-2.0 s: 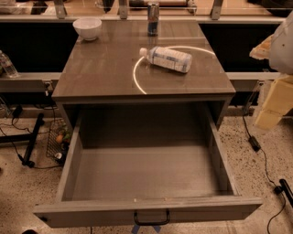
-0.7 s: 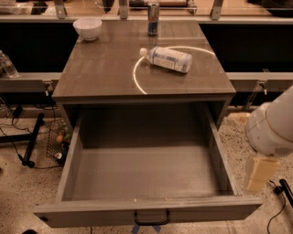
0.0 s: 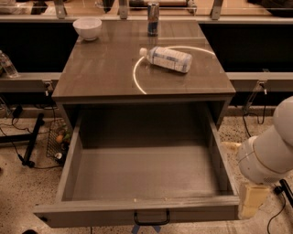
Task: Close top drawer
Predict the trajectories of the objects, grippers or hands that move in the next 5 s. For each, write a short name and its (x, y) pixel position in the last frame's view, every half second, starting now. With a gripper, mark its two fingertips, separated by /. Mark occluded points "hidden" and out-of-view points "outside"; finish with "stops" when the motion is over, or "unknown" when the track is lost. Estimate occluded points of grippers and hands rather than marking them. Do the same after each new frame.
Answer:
gray top drawer with black handle: (146, 167) (146, 167) (146, 165) (146, 162) (146, 159) (146, 154) stops
white robot gripper with yellow fingers: (222, 144)/(244, 218) (213, 158)/(234, 230) (205, 167)/(222, 226) (199, 174)/(209, 213) (192, 181)/(197, 201) (190, 173)/(194, 191) (189, 169)/(190, 184) (193, 169)/(195, 188) (201, 163)/(207, 198) (208, 166)/(214, 202) (208, 183)/(210, 199)

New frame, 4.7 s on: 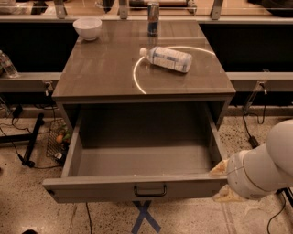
gray top drawer with black handle: (146, 153) (146, 153) (146, 149) (145, 144) (145, 140) (145, 135) (144, 130) (144, 128) (144, 125) (144, 123) (144, 122)
white robot gripper with yellow fingers: (210, 173)/(214, 198) (207, 188)/(208, 199) (198, 184)/(199, 191) (187, 172)/(187, 178) (181, 161)/(181, 167) (177, 153)/(178, 158) (174, 144)/(174, 149) (175, 137)/(175, 143) (175, 131)/(175, 137) (175, 126)/(175, 132) (176, 125)/(176, 131)

